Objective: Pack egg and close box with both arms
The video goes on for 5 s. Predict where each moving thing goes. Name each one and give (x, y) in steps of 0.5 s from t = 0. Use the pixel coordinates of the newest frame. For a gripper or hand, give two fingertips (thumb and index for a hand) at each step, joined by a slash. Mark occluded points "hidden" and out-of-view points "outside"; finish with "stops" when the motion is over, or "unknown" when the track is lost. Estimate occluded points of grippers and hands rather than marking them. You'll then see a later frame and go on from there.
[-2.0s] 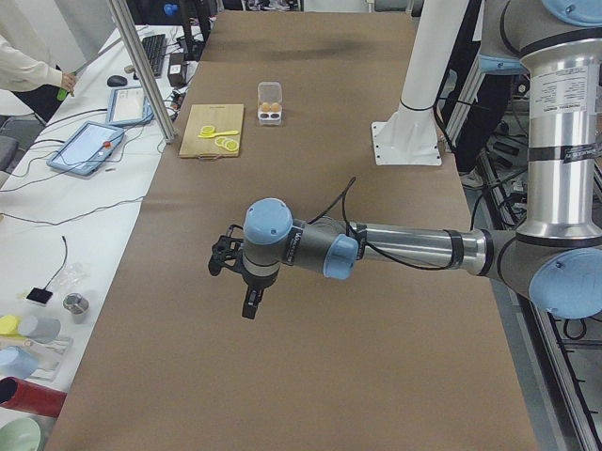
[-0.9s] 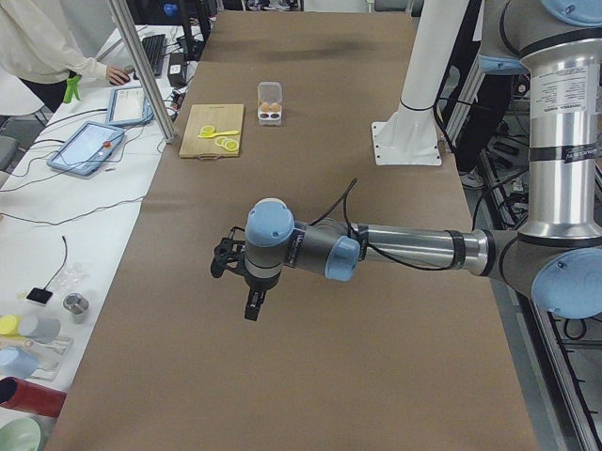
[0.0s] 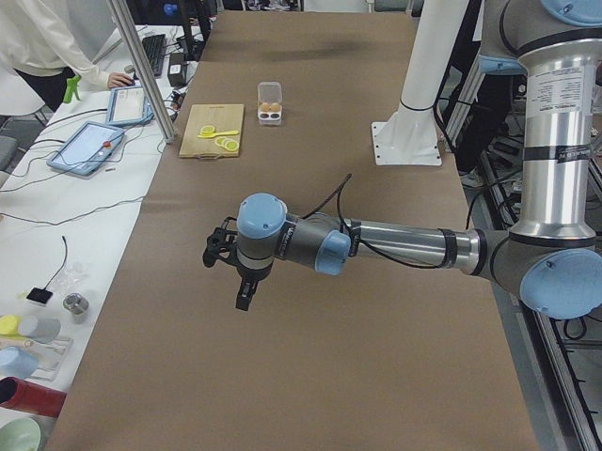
human hand on the left: (128, 75)/(134, 81) (128, 75)/(134, 80) (128, 75)/(134, 80) (128, 75)/(134, 80) (128, 75)/(134, 80) (133, 68)/(139, 72) (140, 57)/(147, 60) (147, 47)/(154, 48) (141, 53)/(147, 56) (131, 65)/(136, 71) (129, 72)/(135, 78)
robot's left gripper: (245, 304)/(257, 273) (241, 288)/(251, 258) (253, 242)/(258, 217) (261, 223)/(265, 202) (261, 211)/(265, 196) (265, 213)/(269, 200) (269, 216)/(273, 203) stops

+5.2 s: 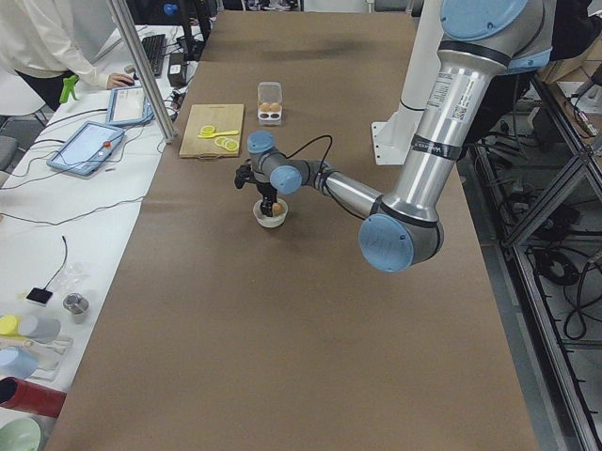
brown egg: (276, 209) (275, 210) (275, 211) (275, 211) (275, 211) (276, 211) (276, 210) (271, 207) (267, 189) (264, 168) (266, 147)
human hand on the left: (128, 75)/(134, 81) (128, 75)/(134, 81) (128, 75)/(134, 81) (128, 75)/(134, 80) (127, 74)/(133, 79) (127, 73)/(133, 77) (133, 58)/(139, 61) (132, 58)/(139, 61) (130, 64)/(137, 68) (129, 71)/(135, 76) (128, 75)/(134, 80)
robot's left gripper: (270, 217)/(274, 204) (270, 218)/(274, 205) (270, 219)/(274, 206) (271, 220)/(275, 207) (272, 220)/(276, 207) (272, 219)/(276, 207) (272, 216)/(275, 207) (268, 216)/(271, 206) (265, 206)/(268, 196) (260, 184)/(264, 174) (262, 150)/(265, 140)

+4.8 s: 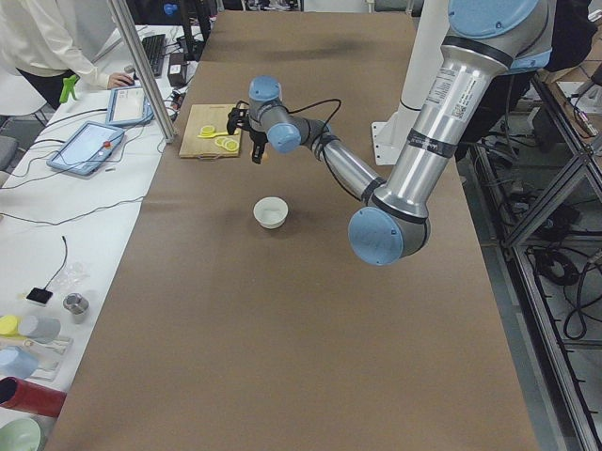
brown egg: (262, 156) (271, 136) (276, 118) (271, 104) (267, 100) (263, 104) (263, 109) (263, 113) hidden hidden hidden
green-handled reacher tool: (92, 64) (92, 64) (92, 64) (92, 64) (93, 63) (90, 61) (56, 48) (30, 42) (20, 49) (24, 56) (24, 58)
human hand on the left: (128, 75)/(134, 80) (128, 75)/(134, 80) (128, 75)/(134, 80) (128, 75)/(134, 80) (117, 67)/(122, 72) (96, 53)/(100, 58) (61, 42)/(65, 47) (36, 33)/(39, 38) (27, 28)/(30, 34) (18, 11)/(21, 17) (22, 21)/(25, 26)
human hand on the right: outside outside outside (589, 1)/(596, 5) (586, 8)/(593, 13) (582, 20)/(588, 28) (581, 21)/(587, 29) (581, 21)/(587, 29) (584, 19)/(591, 28) stops
robot's left gripper: (258, 163)/(261, 153) (269, 137)/(271, 128) (269, 124)/(271, 115) (271, 109)/(274, 100) (266, 105)/(268, 96) (264, 111)/(265, 102) (265, 114)/(267, 104) (268, 114)/(271, 98) (257, 113)/(261, 97) (249, 132)/(254, 114) (248, 142)/(253, 122)
robot's right gripper: (294, 9)/(295, 2) (293, 10)/(295, 3) (294, 11)/(295, 4) (294, 11)/(296, 4) (294, 12)/(296, 5) (294, 13)/(295, 6) (294, 13)/(296, 6) (294, 13)/(295, 7) (292, 13)/(292, 7) (285, 24)/(285, 18) (274, 51)/(276, 46)

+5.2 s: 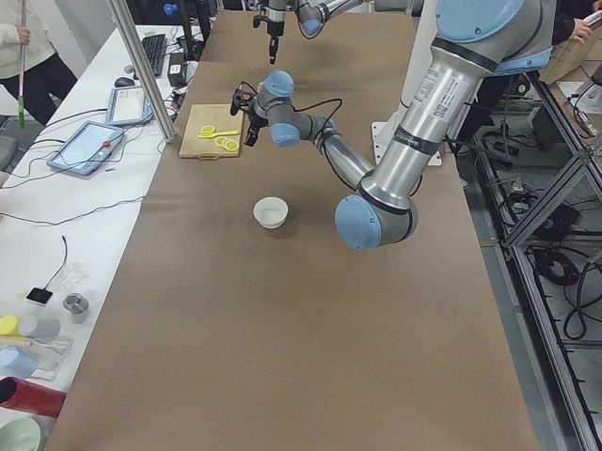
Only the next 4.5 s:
green-handled reacher tool: (23, 58) (18, 47) (17, 40) (28, 43) (39, 45) (33, 41) (19, 39) (12, 34) (8, 29) (34, 37)
human hand on the left: (25, 30)/(29, 36) (26, 24)/(29, 29) (27, 21)/(29, 27) (30, 30)/(32, 36) (33, 39)/(35, 46) (27, 38)/(30, 44) (21, 31)/(24, 36) (20, 16)/(24, 21) (19, 2)/(24, 6) (44, 23)/(47, 29)
robot's left gripper: (246, 144)/(251, 123) (245, 148)/(250, 127) (243, 150)/(248, 129) (241, 158)/(247, 137) (241, 174)/(246, 153) (232, 212)/(240, 189) (218, 248)/(232, 224) (229, 285)/(242, 257) (248, 303)/(258, 272) (260, 321)/(267, 288)
robot's right gripper: (272, 63)/(273, 60) (272, 79)/(272, 79) (270, 89)/(270, 89) (267, 105)/(267, 105) (264, 109)/(266, 107) (262, 79)/(266, 72) (265, 40)/(264, 29) (277, 10)/(275, 2) (289, 0)/outside outside

